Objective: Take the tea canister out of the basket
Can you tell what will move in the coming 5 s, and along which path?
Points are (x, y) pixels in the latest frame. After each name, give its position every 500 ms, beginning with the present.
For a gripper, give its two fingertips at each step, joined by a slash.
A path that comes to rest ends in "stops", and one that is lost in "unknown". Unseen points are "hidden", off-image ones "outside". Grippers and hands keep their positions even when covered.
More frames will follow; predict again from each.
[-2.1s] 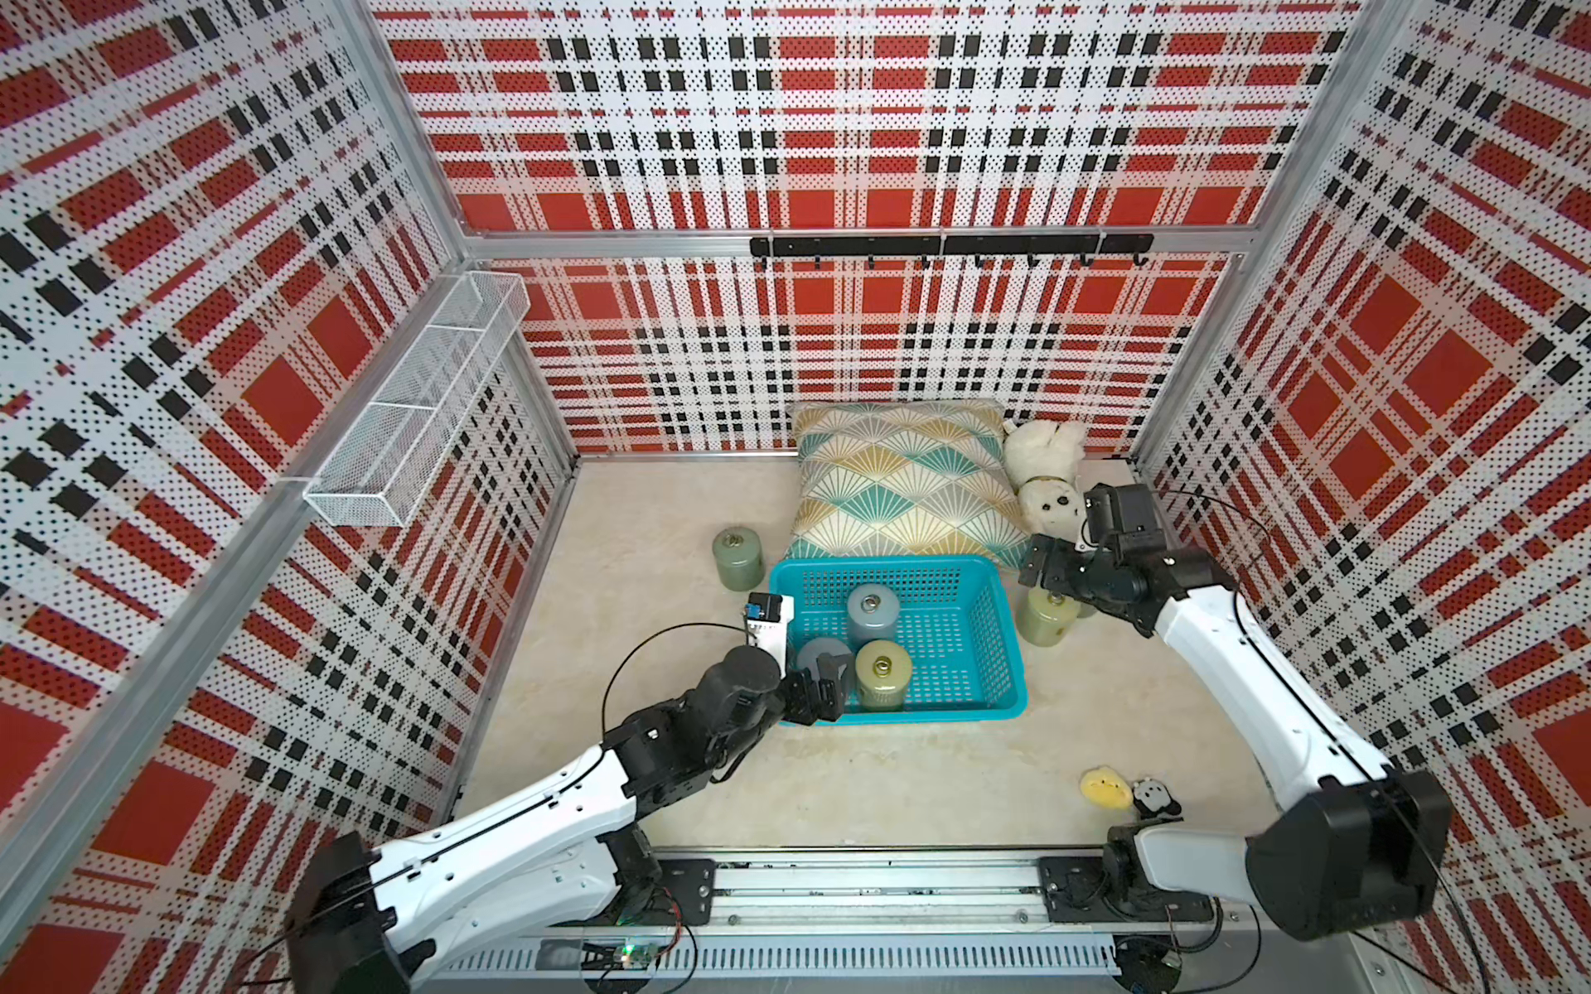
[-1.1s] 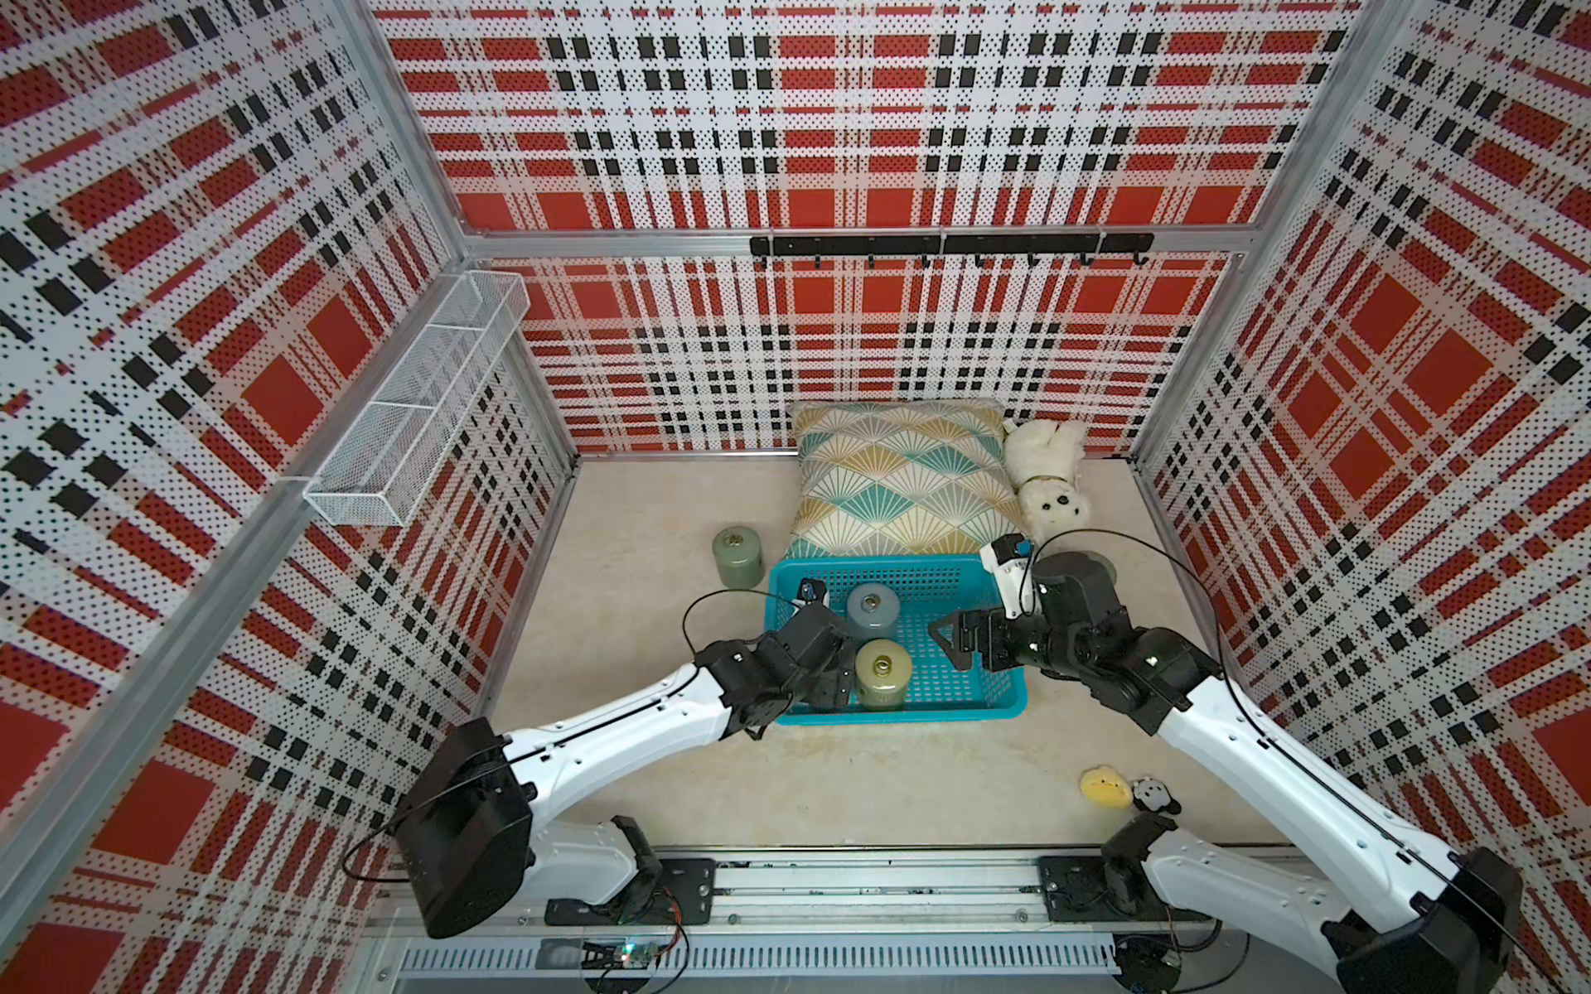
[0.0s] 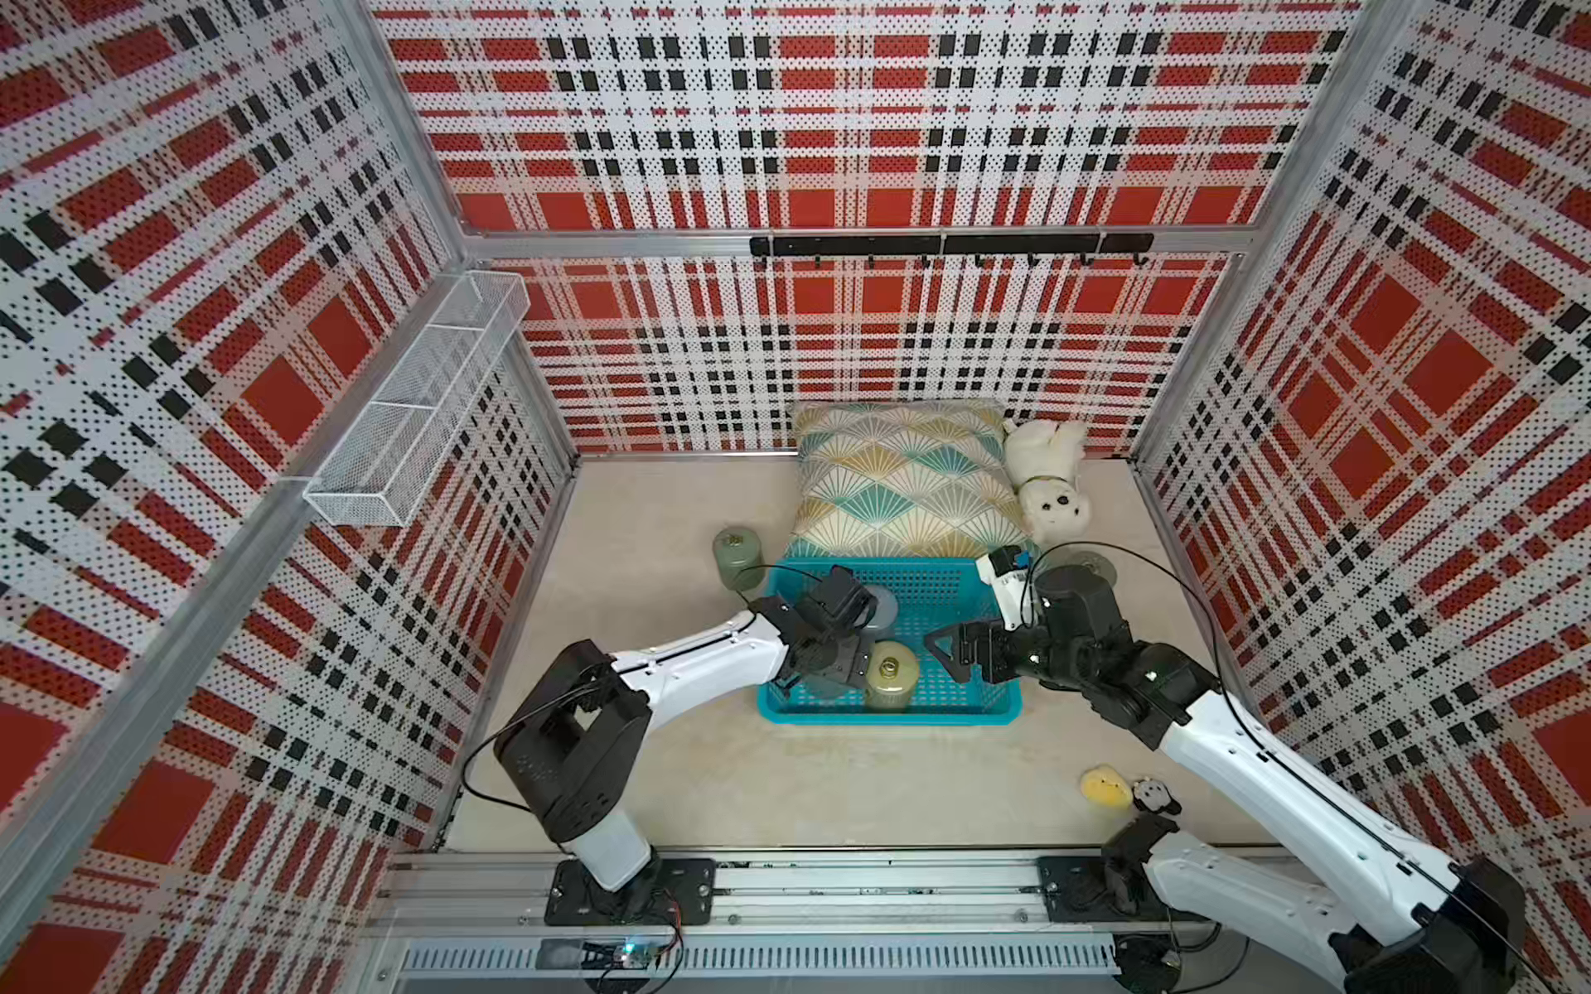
blue-grey tea canister: (823, 671) (812, 671) (814, 643) (756, 589) (693, 568) (669, 566) (674, 564) stops
robot's left gripper: (798, 644)/(857, 662) (794, 655)/(840, 669) (794, 638)/(846, 652) (741, 575)/(797, 575) (639, 560)/(695, 545) (640, 571)/(691, 556) (647, 567)/(694, 552) (653, 571)/(699, 556) (650, 565)/(705, 548) (687, 523)/(750, 510) (795, 573)/(857, 581)
robot's right gripper: (925, 642)/(975, 632) (925, 642)/(975, 631) (920, 641)/(969, 630) (874, 670)/(921, 650) (849, 660)/(896, 635) (839, 653)/(886, 627) (833, 656)/(879, 630) (832, 659)/(879, 632) (834, 657)/(882, 631) (847, 650)/(898, 626) (898, 650)/(953, 631)

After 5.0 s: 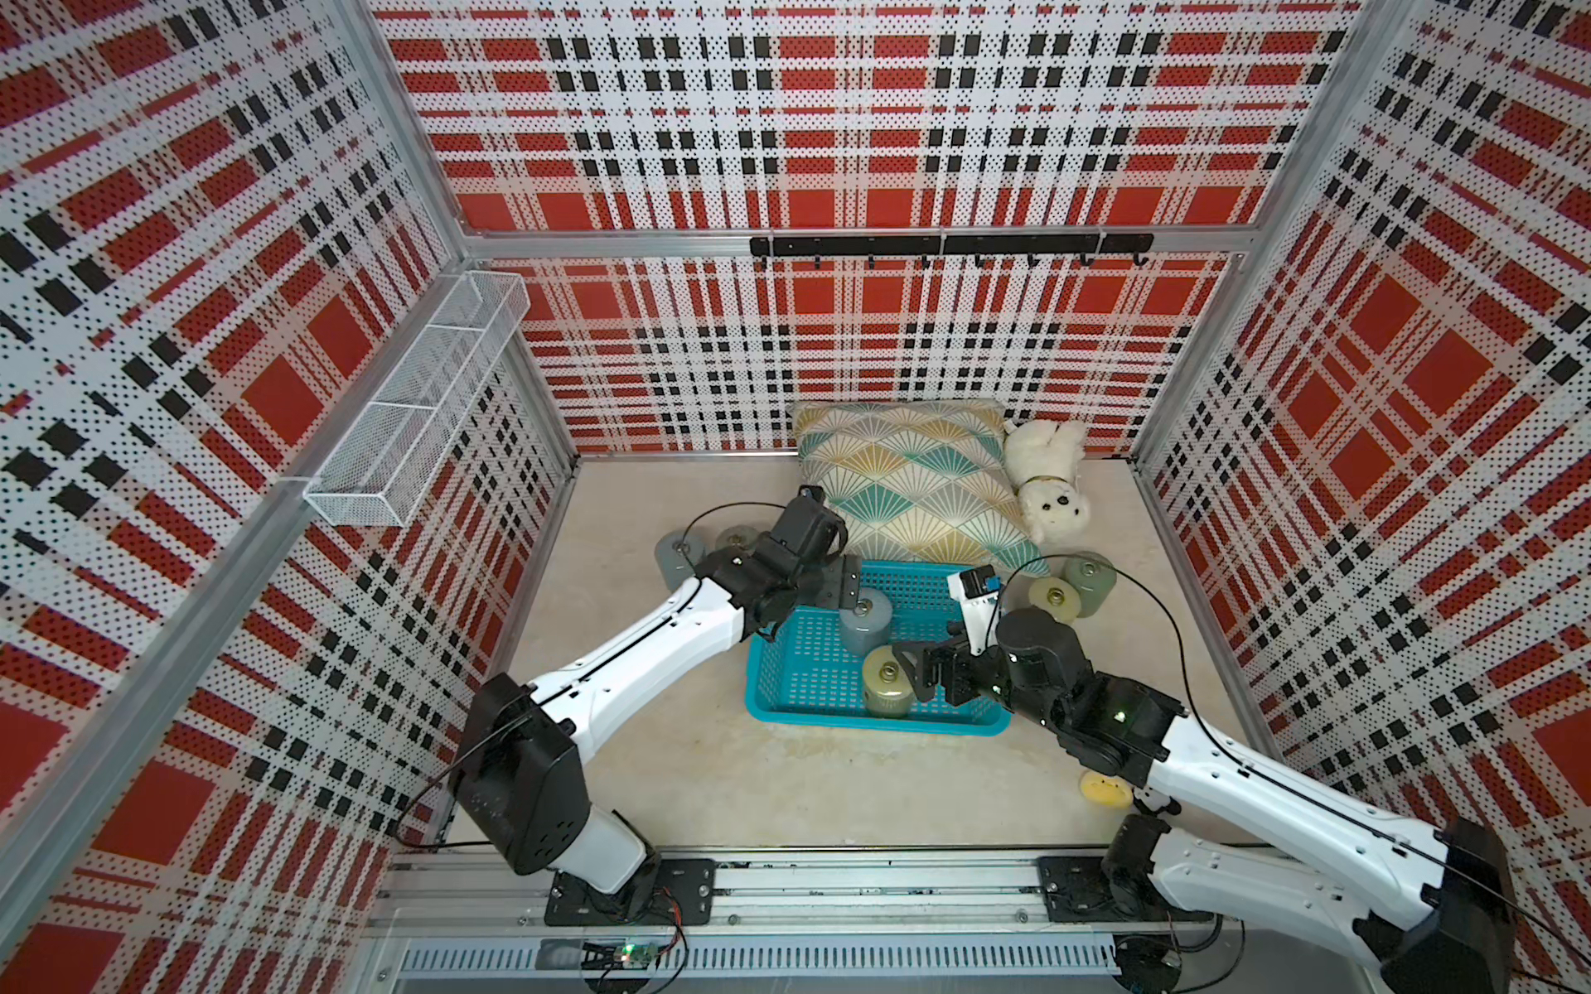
blue-grey tea canister: (865, 619) (865, 619) (865, 619) (865, 619) (863, 615) (835, 597) (735, 576) (708, 605) (724, 612) stops
robot's left gripper: (789, 568)/(851, 575) (826, 605)/(885, 617) (840, 614)/(899, 628) (841, 614)/(891, 624) (840, 617)/(892, 628) (816, 577)/(872, 584) (689, 572)/(746, 562) (673, 603)/(726, 588) (698, 614)/(749, 602) (702, 616)/(752, 605) (696, 597)/(756, 583)
robot's right gripper: (894, 649)/(949, 630) (930, 653)/(987, 640) (927, 659)/(985, 647) (927, 659)/(984, 646) (906, 666)/(959, 649) (879, 657)/(929, 634) (828, 657)/(876, 627) (808, 664)/(856, 632) (808, 663)/(856, 630) (809, 662)/(858, 629) (818, 662)/(869, 631)

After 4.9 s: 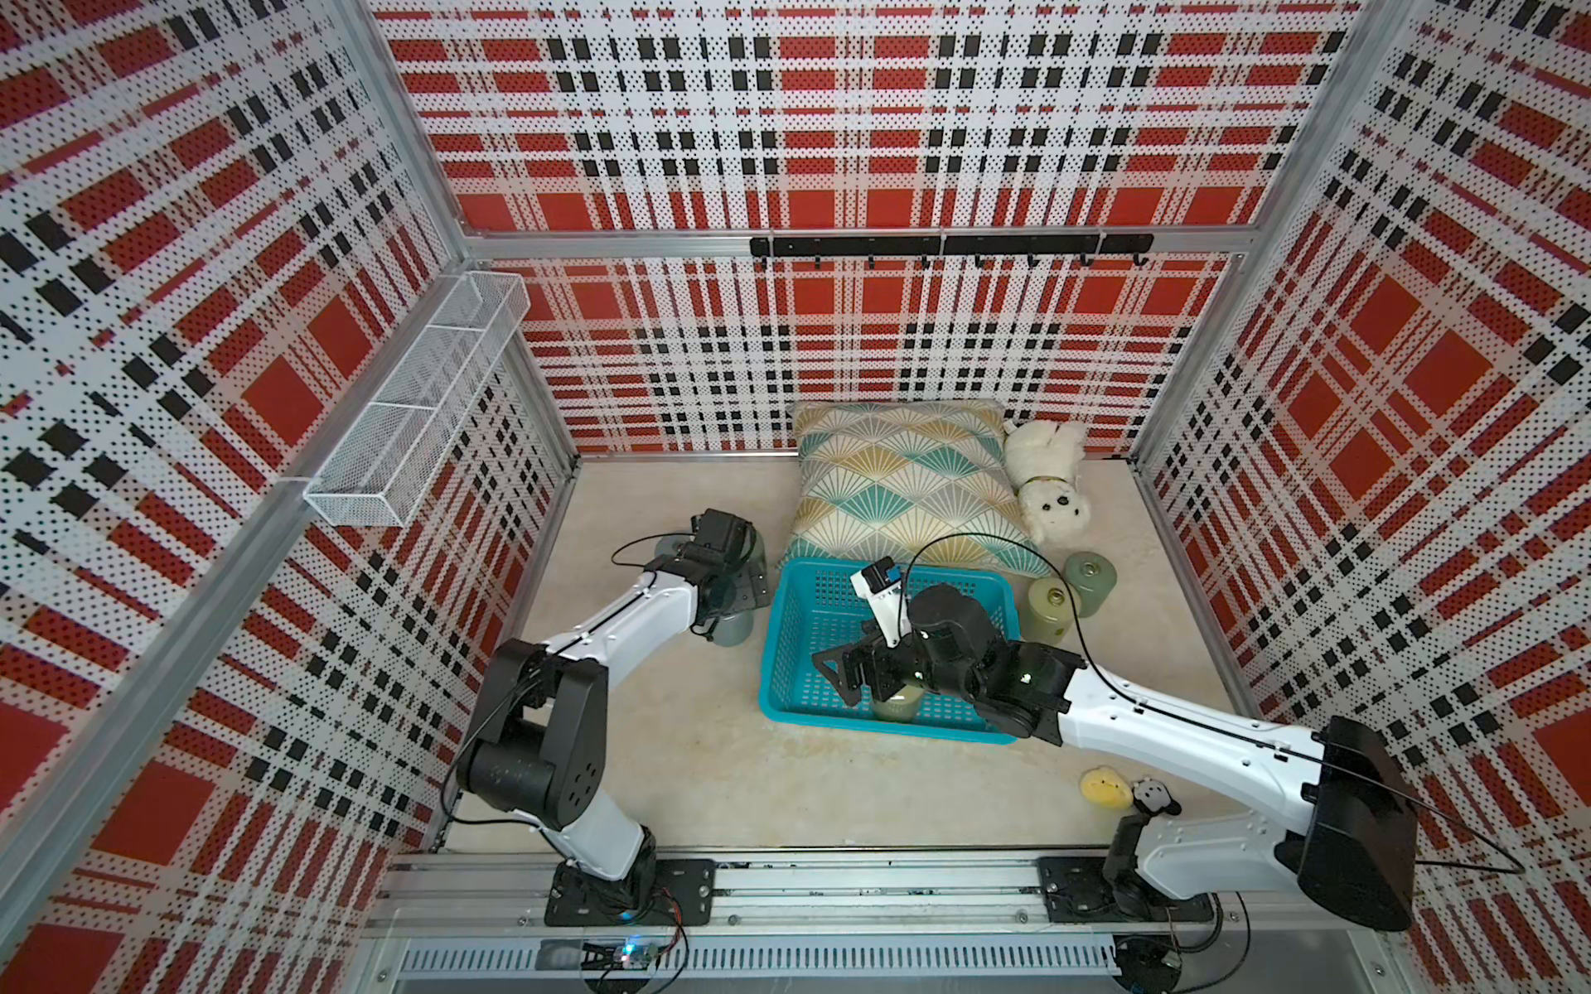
yellow-green tea canister: (897, 683) (897, 683) (895, 683) (895, 683) (893, 685) (890, 686) (888, 688) (893, 676) (940, 641) (1027, 629) (1045, 657)
robot's left gripper: (697, 604)/(757, 590) (729, 580)/(794, 572) (766, 638)/(830, 642) (781, 657)/(844, 667) (779, 653)/(842, 664) (781, 655)/(844, 666) (781, 655)/(843, 665) (782, 655)/(844, 665) (809, 665)/(871, 681) (852, 674)/(913, 697) (862, 674)/(922, 699)
robot's right gripper: (814, 661)/(864, 629) (838, 655)/(894, 629) (855, 661)/(917, 641) (862, 679)/(924, 660) (865, 696)/(925, 673) (863, 705)/(922, 682) (866, 708)/(916, 689) (865, 694)/(916, 674) (902, 636)/(958, 624) (1009, 633)/(1069, 638) (1027, 658)/(1086, 667)

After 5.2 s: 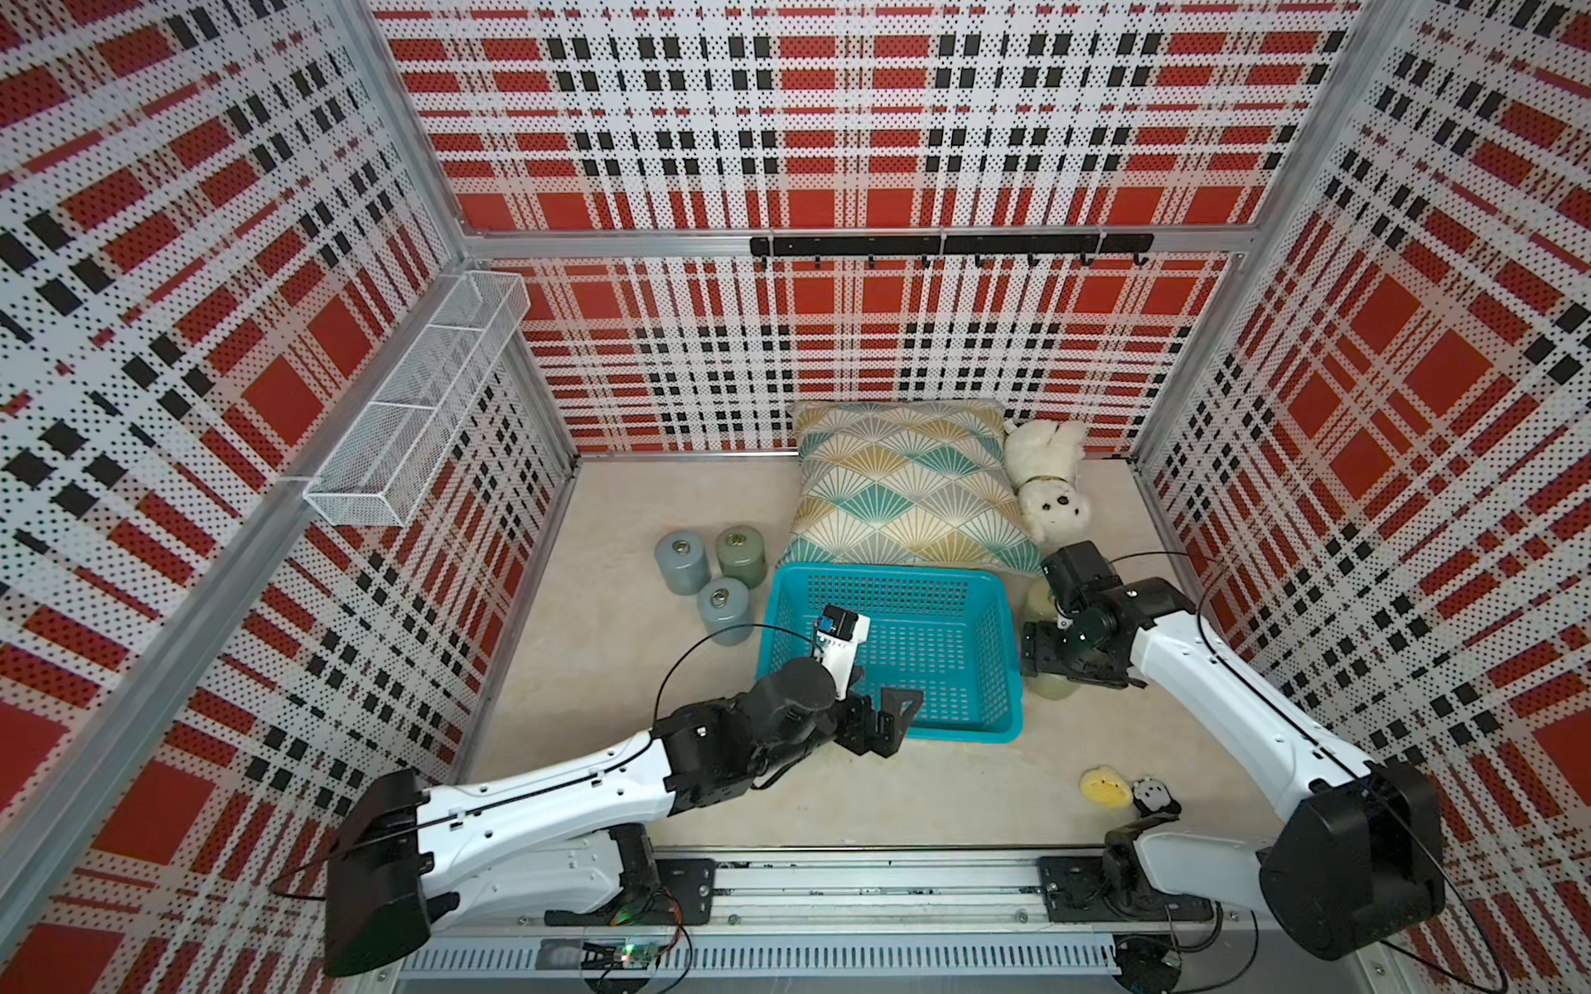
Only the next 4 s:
robot's left gripper: (861, 673)/(921, 698) (859, 673)/(919, 699) (857, 675)/(916, 700) (849, 670)/(910, 693) (768, 615)/(824, 607) (639, 595)/(689, 558) (542, 616)/(595, 570) (542, 608)/(600, 568) (615, 587)/(679, 571)
robot's right gripper: (1029, 663)/(1088, 672) (1023, 674)/(1080, 683) (1015, 678)/(1072, 688) (1012, 668)/(1078, 681) (1043, 595)/(1110, 619) (1056, 566)/(1122, 590) (1068, 573)/(1135, 593) (1060, 581)/(1126, 595) (1052, 573)/(1117, 583)

